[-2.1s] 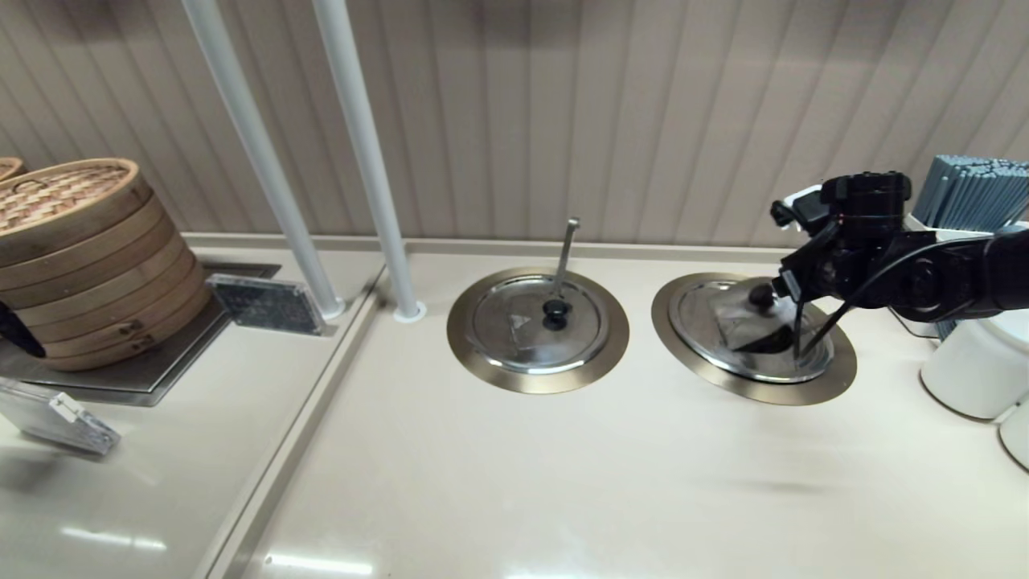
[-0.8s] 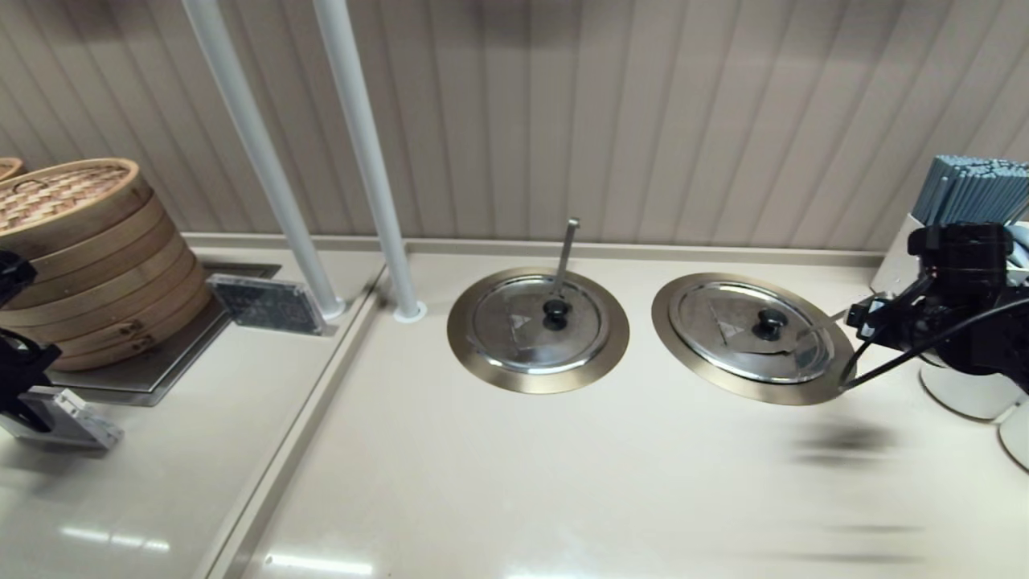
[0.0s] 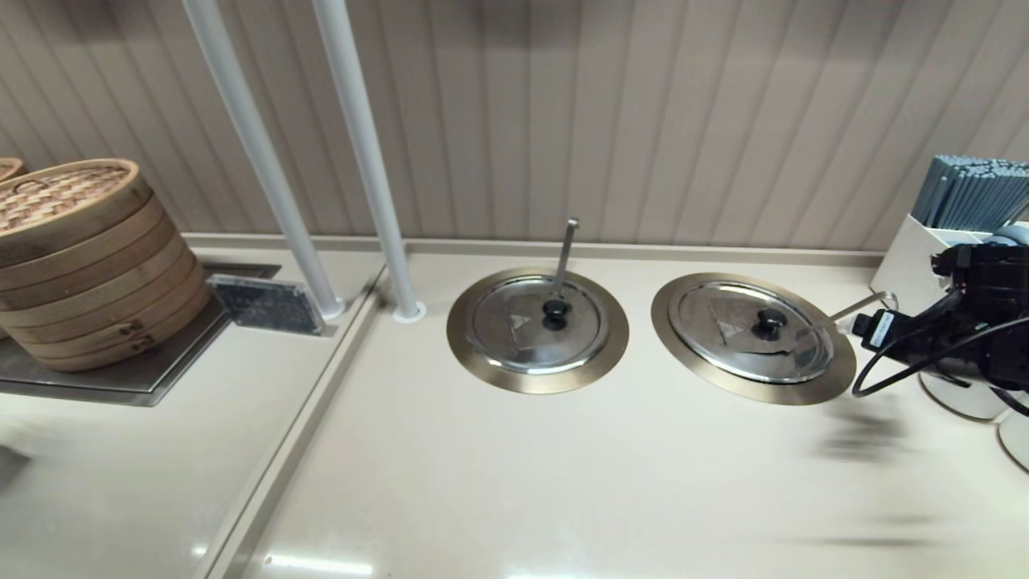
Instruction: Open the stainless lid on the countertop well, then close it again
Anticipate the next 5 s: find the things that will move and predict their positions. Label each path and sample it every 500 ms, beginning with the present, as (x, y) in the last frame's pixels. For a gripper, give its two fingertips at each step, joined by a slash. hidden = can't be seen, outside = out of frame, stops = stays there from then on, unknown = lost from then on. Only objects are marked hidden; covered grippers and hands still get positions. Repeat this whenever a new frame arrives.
steel ladle: (836, 317) (836, 317) (833, 314) (825, 307) (813, 300) (801, 296) (792, 292) (784, 291) (777, 289) (781, 293) (784, 294)
robot's right gripper: (840, 330)/(921, 361) (828, 303)/(900, 334) (807, 299)/(872, 329) (795, 283)/(856, 312) (781, 273)/(839, 300) (765, 270)/(819, 294) (743, 260)/(795, 283) (735, 261)/(787, 282) (723, 260)/(774, 280) (740, 269)/(792, 290) (754, 276)/(808, 299)

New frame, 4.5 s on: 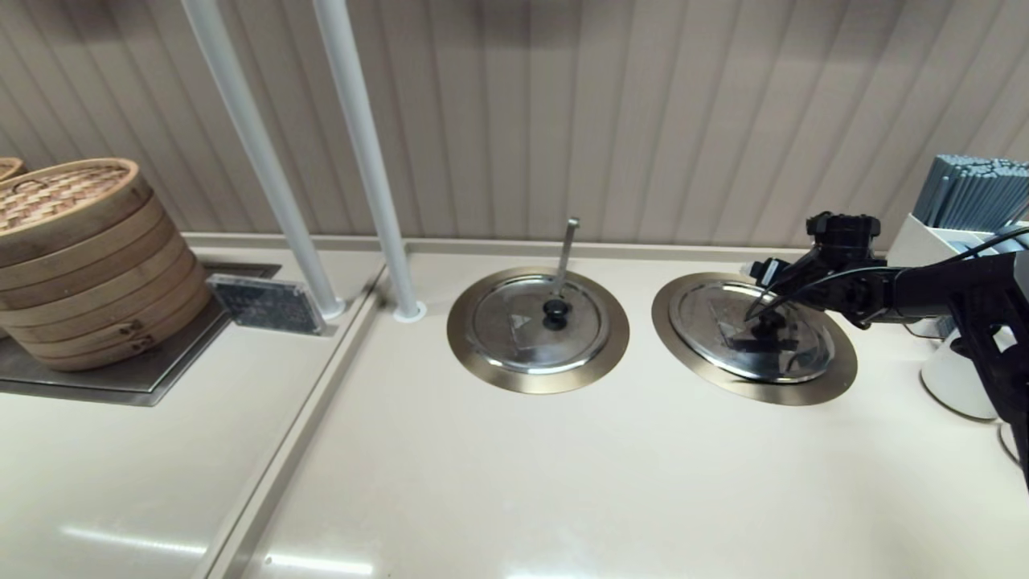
robot's right gripper: (742, 270)/(794, 292) (754, 277)/(809, 299) (768, 281)/(828, 305) (812, 278)/(882, 305) (948, 317)/(993, 329) outside outside outside outside stops

